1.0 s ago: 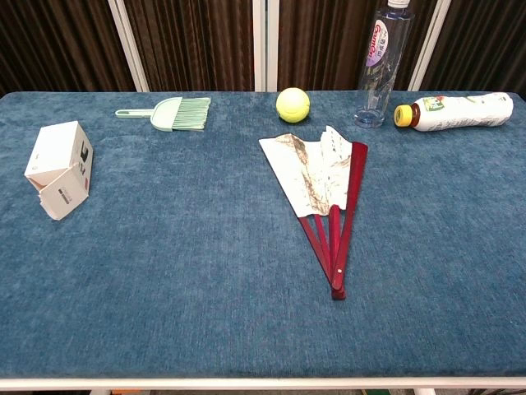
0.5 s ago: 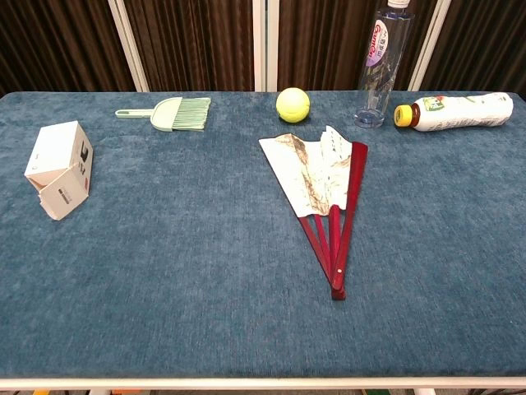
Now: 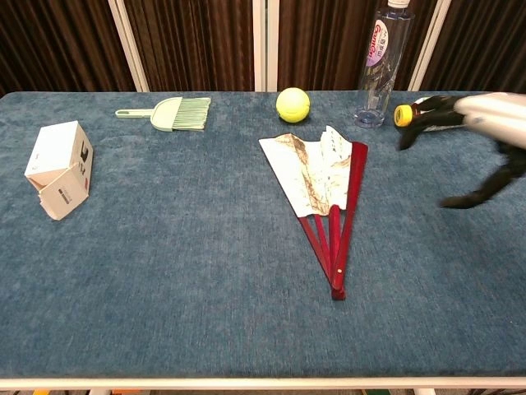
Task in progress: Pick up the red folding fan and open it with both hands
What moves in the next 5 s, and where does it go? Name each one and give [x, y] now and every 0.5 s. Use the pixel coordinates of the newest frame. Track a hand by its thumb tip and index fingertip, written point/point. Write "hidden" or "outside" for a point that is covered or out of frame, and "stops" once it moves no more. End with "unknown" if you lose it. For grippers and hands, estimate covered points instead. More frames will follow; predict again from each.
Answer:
red folding fan: [321, 189] [321, 189] [312, 185] [298, 161] [303, 84] [276, 41] [249, 22] [231, 18] [224, 26] [232, 38] [272, 44]
left robot hand: outside outside outside outside outside [163, 68]/[176, 14] [193, 76]/[193, 34] [197, 62]/[188, 37] [187, 40]/[167, 35] [149, 52]/[128, 39] [113, 66]/[91, 50]
right robot hand: [441, 203]/[401, 148] [357, 214]/[338, 181] [342, 213]/[322, 189] [309, 164]/[289, 153] [286, 63]/[270, 51] outside outside outside outside outside [322, 19]/[304, 12]

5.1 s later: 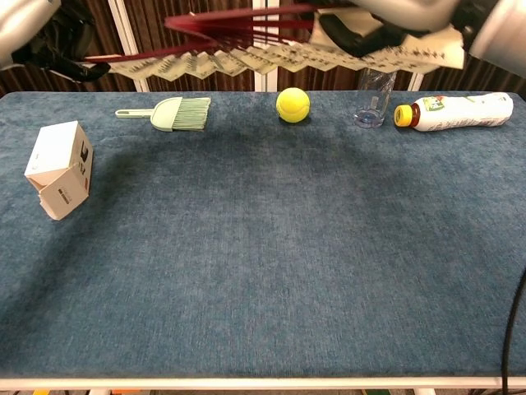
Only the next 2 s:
red folding fan: [278, 45] [295, 108] [294, 163] [308, 185] [309, 186]
left robot hand: [108, 67]/[85, 51] [131, 115]/[111, 106] [147, 148]/[139, 135] [148, 161]/[176, 88] outside
right robot hand: [322, 19]/[304, 12] [366, 97]/[351, 94] [404, 186]/[343, 111] [426, 235]/[361, 150] [493, 163]/[457, 69]

